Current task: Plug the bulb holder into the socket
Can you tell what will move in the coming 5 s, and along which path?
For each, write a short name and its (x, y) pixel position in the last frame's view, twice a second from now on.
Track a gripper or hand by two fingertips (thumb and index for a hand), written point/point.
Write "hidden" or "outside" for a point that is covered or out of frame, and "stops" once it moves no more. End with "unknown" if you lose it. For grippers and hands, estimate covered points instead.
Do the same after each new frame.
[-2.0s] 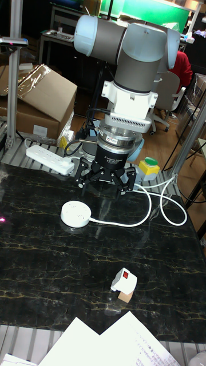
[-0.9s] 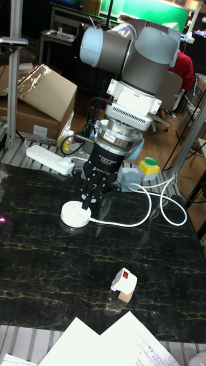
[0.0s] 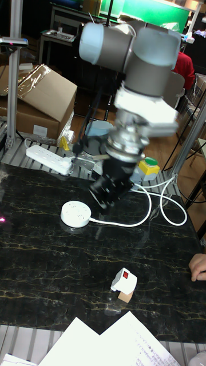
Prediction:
black two-finger gripper: (101, 215)/(113, 211) (111, 223)/(121, 216) (117, 225)/(125, 215) (109, 223)/(117, 212) (110, 242)/(115, 230) (117, 264)/(118, 250) (130, 280)/(128, 265) (129, 287)/(127, 271) (128, 284)/(126, 269) (127, 286)/(125, 271) (125, 292)/(123, 276)

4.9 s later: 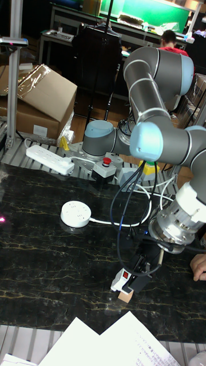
white bulb holder with red switch: (124, 282) (124, 282) (124, 282) (123, 281) (122, 278) (119, 261) (112, 242) (107, 227) (108, 228) (106, 224) (88, 217)
round white power socket: (76, 214) (76, 214) (76, 214) (76, 214) (76, 214) (76, 214) (76, 214) (76, 214) (91, 225) (86, 255) (54, 255)
black two-finger gripper: (125, 291)/(123, 276) (123, 293)/(121, 278) (120, 294)/(120, 279) (117, 292)/(119, 279) (114, 286)/(119, 278) (110, 268)/(116, 261) (102, 247)/(111, 241) (96, 231)/(109, 227) (97, 231)/(110, 227) (95, 227)/(107, 223) (77, 221)/(90, 218)
hand on the left: (199, 278)/(195, 280) (199, 278)/(195, 280) (199, 278)/(195, 280) (199, 278)/(195, 280) (199, 278)/(195, 280) (199, 278)/(195, 280) (176, 259)/(169, 254) (147, 236)/(136, 222) (151, 247)/(137, 237) (135, 238)/(126, 238) (112, 245)/(103, 243)

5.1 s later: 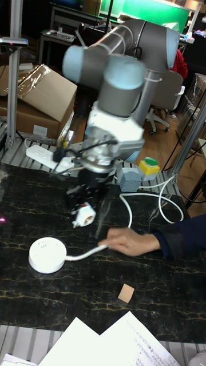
white bulb holder with red switch: (85, 216) (84, 224) (83, 234) (81, 235) (83, 236) (88, 232) (91, 228) (87, 228) (80, 227) (82, 227) (86, 227)
round white power socket: (48, 255) (56, 256) (67, 256) (58, 259) (57, 256) (59, 253) (60, 249) (68, 247) (79, 247) (87, 248) (88, 248)
black two-finger gripper: (74, 220)/(87, 217) (74, 229)/(84, 224) (75, 241)/(80, 233) (75, 243)/(78, 234) (74, 243)/(83, 236) (79, 237)/(91, 234) (82, 234)/(97, 233) (78, 233)/(94, 233) (71, 232)/(88, 232) (72, 232)/(87, 231) (75, 233)/(89, 229)
hand on the left: (107, 247)/(98, 244) (106, 238)/(99, 235) (105, 226)/(99, 224) (93, 225)/(88, 221) (93, 225)/(89, 222) (102, 229)/(97, 227) (106, 229)/(100, 227) (107, 223)/(102, 222) (112, 220)/(105, 218) (111, 225)/(104, 224) (108, 227)/(101, 226)

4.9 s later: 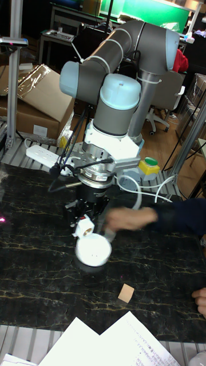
white bulb holder with red switch: (84, 227) (91, 228) (95, 231) (87, 230) (86, 234) (85, 238) (83, 240) (83, 241) stops
round white power socket: (93, 250) (73, 241) (75, 238) (76, 239) (74, 245) (76, 247) (76, 248) stops
black two-finger gripper: (73, 233)/(87, 229) (81, 233)/(95, 230) (85, 236)/(100, 234) (76, 235)/(92, 234) (76, 239)/(93, 240) (75, 243)/(92, 243) (73, 245)/(90, 245) (72, 246)/(90, 247) stops
hand on the left: (111, 229)/(104, 228) (99, 223)/(94, 221) (100, 228)/(93, 224) (96, 227)/(89, 224) (95, 230)/(83, 223) (94, 231)/(83, 225) (93, 233)/(83, 227) (92, 233)/(83, 228) stops

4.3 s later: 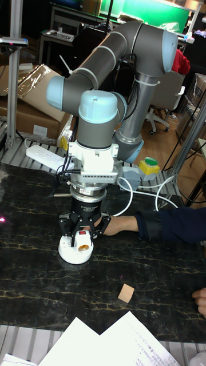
white bulb holder with red switch: (83, 242) (83, 242) (83, 242) (82, 243) (82, 244) (82, 246) (82, 249) (81, 250) (81, 252) stops
round white power socket: (76, 248) (76, 248) (76, 249) (76, 249) (76, 249) (75, 251) (75, 252) (75, 253) stops
black two-finger gripper: (73, 247)/(90, 247) (73, 247)/(90, 247) (72, 247)/(90, 248) (72, 247)/(89, 248) (72, 249)/(89, 249) (72, 251)/(89, 252) (71, 254)/(88, 254) (70, 255)/(89, 254) (69, 255)/(90, 253) (67, 255)/(92, 251) (72, 250)/(89, 248)
hand on the left: (92, 234)/(83, 229) (92, 234)/(83, 229) (92, 234)/(83, 229) (92, 234)/(83, 229) (91, 234)/(83, 231) (91, 235)/(83, 233) (90, 236)/(83, 235) (90, 236)/(83, 236) stops

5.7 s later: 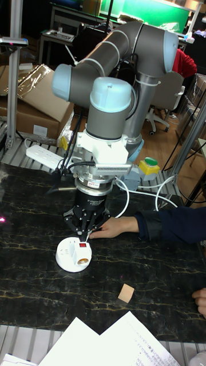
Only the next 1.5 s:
black two-finger gripper: (81, 243)/(84, 242) (80, 240)/(83, 240) (79, 238)/(82, 238) (79, 236)/(81, 236)

